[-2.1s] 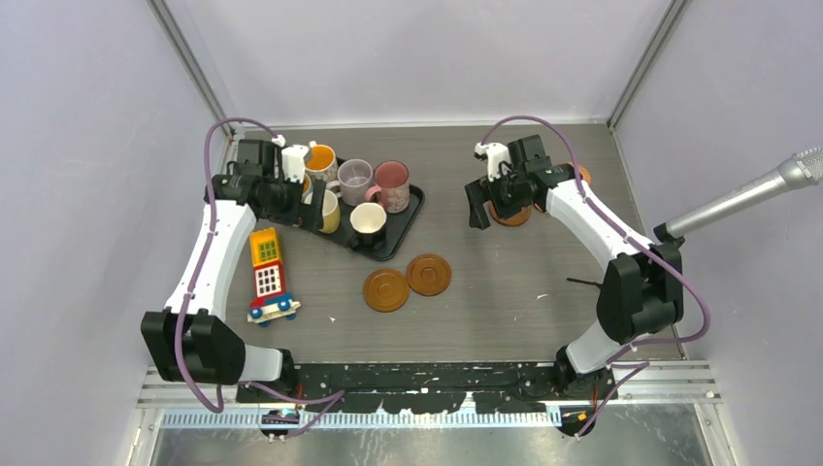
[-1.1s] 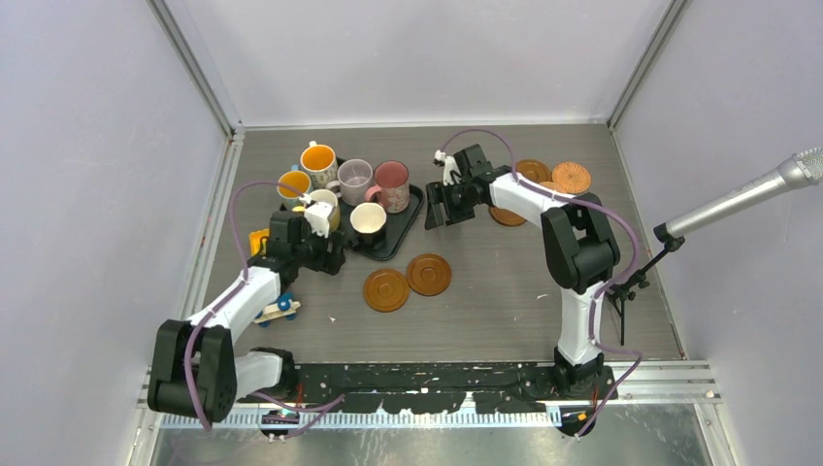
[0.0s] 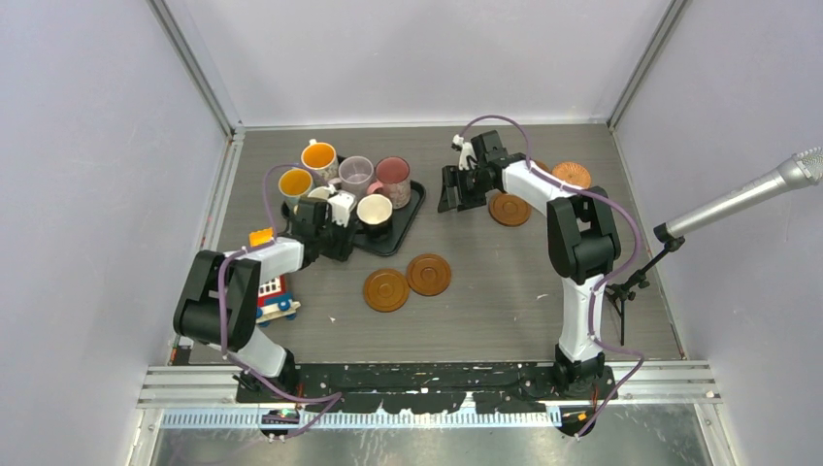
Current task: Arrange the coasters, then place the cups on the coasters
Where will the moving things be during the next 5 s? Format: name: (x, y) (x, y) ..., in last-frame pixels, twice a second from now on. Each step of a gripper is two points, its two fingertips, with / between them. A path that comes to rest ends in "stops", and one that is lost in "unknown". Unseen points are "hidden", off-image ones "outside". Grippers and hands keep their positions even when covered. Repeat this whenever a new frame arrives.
black tray: (363, 205) (365, 196) (367, 190) (368, 188) (370, 185) (370, 176) (369, 164) (369, 157) stops
pink mug: (392, 182) (395, 173) (397, 167) (398, 165) (399, 161) (400, 148) (401, 131) (400, 120) stops
pale lilac mug: (356, 178) (359, 170) (361, 164) (362, 163) (364, 159) (366, 151) (366, 140) (365, 133) stops
white patterned mug with orange inside: (320, 161) (323, 154) (324, 149) (324, 148) (325, 145) (328, 140) (329, 132) stops
blue mug with orange inside: (297, 189) (301, 182) (304, 177) (305, 176) (306, 174) (312, 170) (319, 165) stops
yellow mug: (324, 206) (330, 196) (334, 190) (334, 189) hidden hidden (350, 162) (354, 156) stops
black mug with cream inside: (374, 215) (379, 205) (382, 199) (382, 197) (386, 193) (393, 180) (401, 161) (404, 151) stops
robot's left gripper: (335, 242)/(351, 249) (337, 233)/(354, 240) (339, 229)/(355, 235) (340, 228)/(356, 235) (345, 223)/(361, 230) (353, 218)/(370, 224) (368, 199)/(385, 204) (366, 195)/(390, 207) (367, 228)/(386, 251) (375, 259)/(386, 287) (372, 260)/(382, 289)
robot's right gripper: (440, 210)/(458, 209) (444, 203)/(462, 203) (447, 199)/(465, 199) (448, 198)/(466, 198) (443, 200)/(461, 202) (443, 198)/(461, 200) (449, 196)/(467, 198) (455, 197)/(474, 197) (482, 212)/(503, 205) (485, 228)/(505, 221) (471, 244)/(493, 237)

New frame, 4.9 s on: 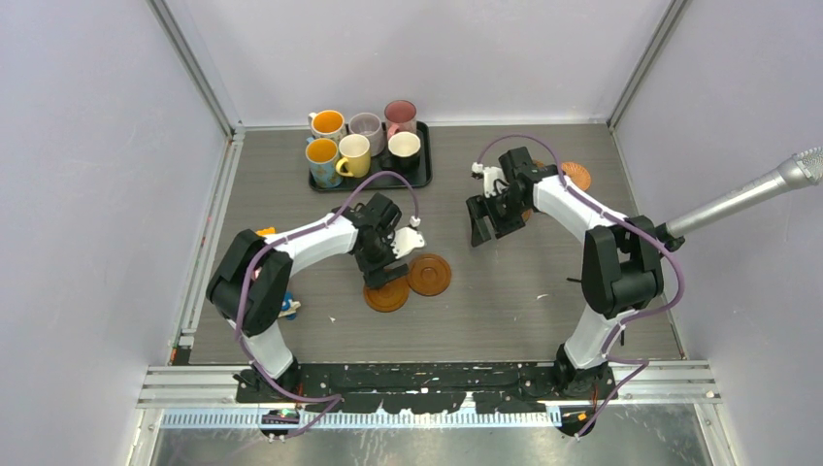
brown wooden coaster: (386, 290) (386, 290) (335, 263) (296, 251) (287, 252) (295, 250) (297, 248) (297, 248) hidden hidden (297, 248)
brown wooden coaster: (428, 274) (428, 274) (428, 274) (428, 274) (428, 274) (425, 275) (408, 277) (405, 278) (405, 278) (405, 278) (398, 272)
robot's left gripper: (370, 259)/(380, 287) (374, 268)/(381, 286) (322, 247)/(330, 259) (280, 237)/(288, 249) (281, 235)/(289, 246) (290, 228)/(306, 247) (315, 222)/(334, 243) (379, 253)/(392, 281) (395, 250)/(409, 277) (397, 250)/(407, 270) (387, 247)/(397, 264)
robot's right gripper: (474, 244)/(496, 236) (462, 254)/(485, 245) (448, 269)/(468, 257) (451, 278)/(469, 263) (454, 286)/(471, 270) (442, 287)/(456, 272) (412, 268)/(422, 260) (449, 226)/(465, 219) (493, 213)/(510, 208) (507, 204)/(526, 198) (511, 207)/(529, 201)

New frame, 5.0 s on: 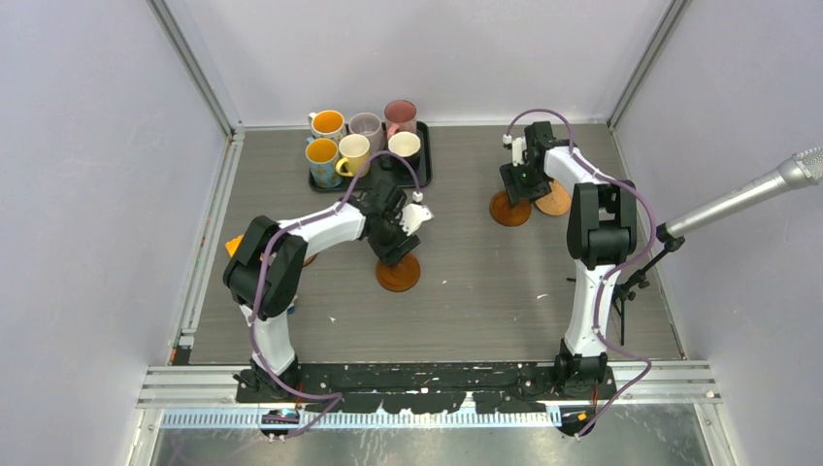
brown wooden coaster: (397, 272) (380, 263) (366, 256) (353, 250) stops
brown wooden coaster: (511, 207) (482, 219) (447, 233) (417, 245) (410, 250) stops
robot's left gripper: (385, 247)/(395, 263) (358, 239)/(370, 253) (338, 233)/(351, 245) (334, 233)/(347, 244) (334, 233)/(346, 244) (330, 232)/(345, 245) (326, 231)/(346, 247) (325, 226)/(346, 243) (325, 226)/(346, 243) (326, 225)/(347, 243) (328, 222)/(351, 239)
robot's right gripper: (511, 207)/(529, 201) (499, 211)/(512, 207) (451, 227)/(461, 222) (422, 241)/(432, 237) (410, 242)/(420, 237) (407, 238)/(420, 233) (409, 248)/(425, 236) (412, 246)/(425, 235) (413, 241)/(425, 232) (419, 236)/(436, 225) (504, 157)/(526, 156)

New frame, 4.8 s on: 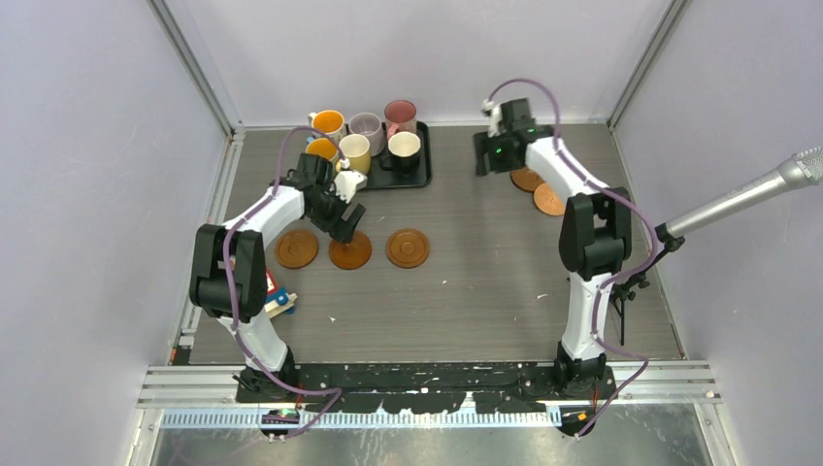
brown wooden coaster: (530, 175) (530, 175) (530, 175) (526, 180) (503, 207) (480, 236) (472, 247) stops
light orange coaster: (549, 197) (549, 197) (550, 198) (549, 201) (544, 214) (543, 217) hidden (543, 218) (543, 218) (544, 220) (542, 246)
robot's right gripper: (476, 174)/(498, 170) (502, 173)/(523, 170) (505, 181)/(526, 177) (506, 184)/(524, 180) (483, 219)/(495, 212) (464, 249)/(475, 240) (455, 260)/(465, 250) (457, 256)/(473, 244) (523, 212)/(540, 207) (522, 228)/(537, 224) (519, 256)/(534, 252)

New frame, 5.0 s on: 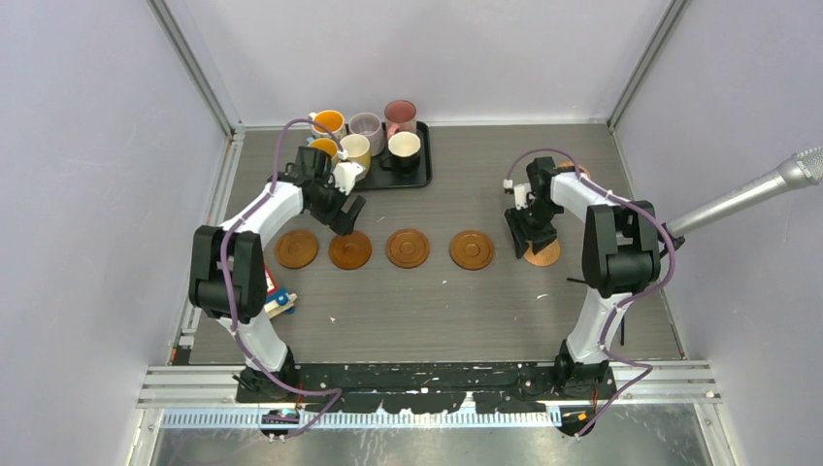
light orange coaster: (571, 178) (571, 178) (571, 178) (571, 178) (571, 178) (578, 201) (586, 228) (589, 238) (589, 244) (583, 247) (579, 247)
robot's right gripper: (518, 257)/(533, 253) (513, 258)/(527, 254) (510, 204)/(530, 198) (544, 180)/(560, 179) (560, 171)/(570, 169) (570, 194)/(575, 193) (576, 227)/(581, 226) (580, 237)/(585, 236) (580, 246)/(584, 245) (576, 251)/(584, 249) (569, 243)/(578, 238)

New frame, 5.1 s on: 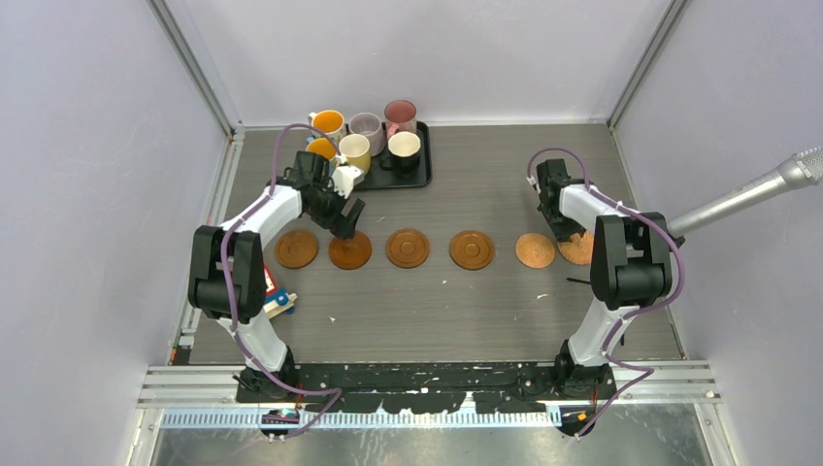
robot's left gripper: (329, 218)/(353, 235) (330, 218)/(353, 234) (330, 218)/(353, 234) (330, 218)/(353, 234) (311, 182)/(342, 194) (281, 155)/(310, 160) (327, 159)/(350, 168) (366, 158)/(386, 170) (379, 164)/(393, 173) (392, 166)/(400, 171) (395, 169)/(399, 171)
robot's right gripper: (572, 240)/(581, 235) (570, 238)/(577, 234) (579, 245)/(585, 241) (577, 239)/(586, 235) (525, 204)/(544, 194) (498, 182)/(524, 172) (494, 181)/(521, 173) (493, 179)/(524, 171) (495, 178)/(526, 171) (497, 171)/(530, 164) (496, 154)/(529, 148)

